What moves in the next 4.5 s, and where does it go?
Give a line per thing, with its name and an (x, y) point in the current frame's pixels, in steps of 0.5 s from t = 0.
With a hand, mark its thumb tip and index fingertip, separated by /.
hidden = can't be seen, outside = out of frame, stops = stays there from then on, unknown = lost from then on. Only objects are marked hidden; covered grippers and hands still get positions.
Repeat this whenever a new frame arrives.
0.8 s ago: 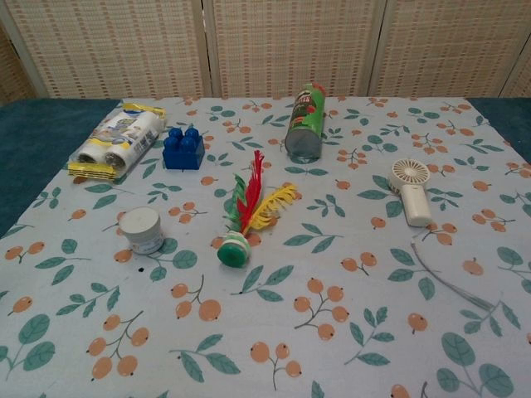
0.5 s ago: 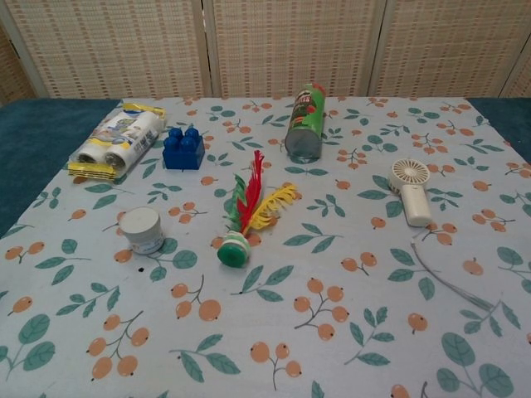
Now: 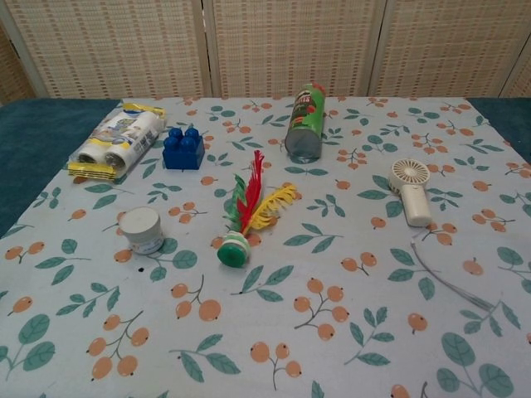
robot hand: outside (506, 226)/(436, 172) (482, 232)/(417, 180) (468, 237)/(409, 186) (469, 238)/(413, 185) (468, 236)/(412, 184) (471, 234)/(416, 182) (472, 239)/(417, 183) (478, 240)/(423, 184) (521, 203)/(481, 140)

